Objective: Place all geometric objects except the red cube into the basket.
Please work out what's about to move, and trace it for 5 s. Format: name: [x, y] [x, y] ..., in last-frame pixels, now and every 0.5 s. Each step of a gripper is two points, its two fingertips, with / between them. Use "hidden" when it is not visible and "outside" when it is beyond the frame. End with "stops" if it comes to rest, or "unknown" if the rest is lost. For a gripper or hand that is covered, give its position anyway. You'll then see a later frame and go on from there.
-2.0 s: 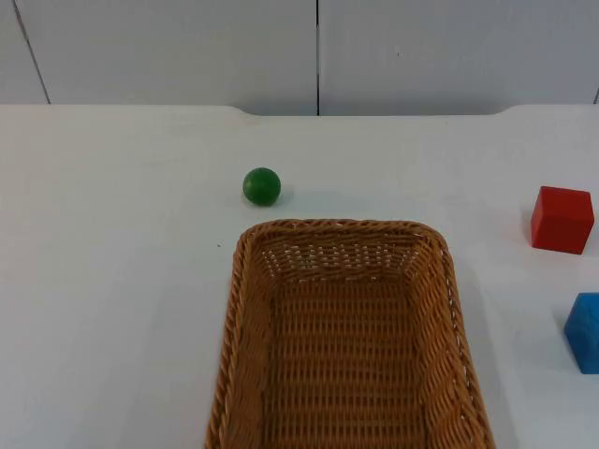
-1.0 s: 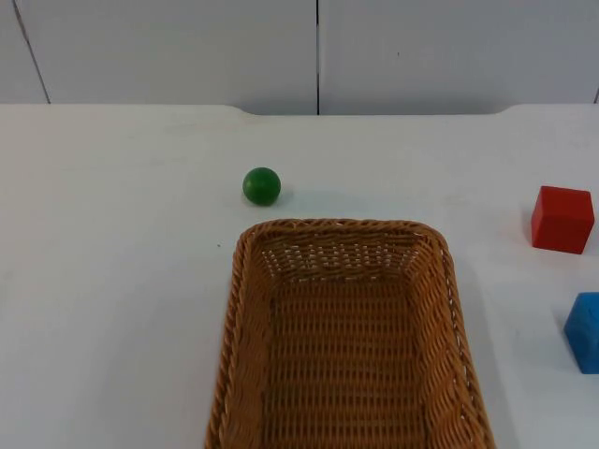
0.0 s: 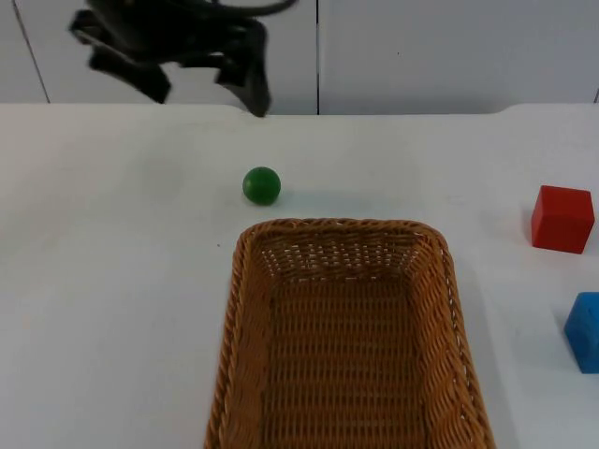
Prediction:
green ball: [261, 186] [261, 186] [262, 187] [259, 157] [256, 25] [305, 100] [313, 258] hidden [324, 391] [310, 365] [283, 363]
left gripper: [163, 102]/[261, 116] [203, 163]/[288, 181] [228, 190]/[291, 205] [237, 162]/[279, 171] [232, 32]/[281, 40] [281, 103]/[332, 122] [292, 283]/[340, 312] [300, 378]/[363, 417] [279, 345]/[391, 409] [202, 215]/[314, 279] [0, 164]/[92, 181]

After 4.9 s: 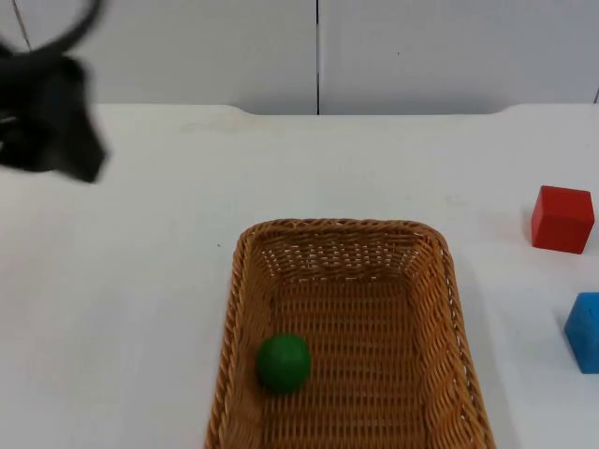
blue cube: [597, 332] [597, 332] [597, 332] [597, 332] [597, 332] [597, 317] hidden hidden [435, 228] [371, 275] [367, 302]
right gripper: outside outside outside [580, 369]/[597, 365] [550, 341]/[597, 338] [574, 325]/[597, 319] outside outside [410, 249]/[461, 217] [348, 299]/[394, 265] [308, 259]/[393, 213]

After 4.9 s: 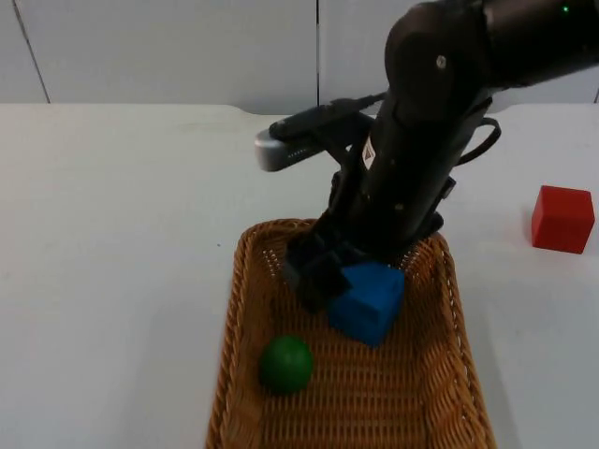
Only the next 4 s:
right gripper: [312, 310]/[398, 262] [293, 54]/[376, 19] outside outside outside outside outside outside outside

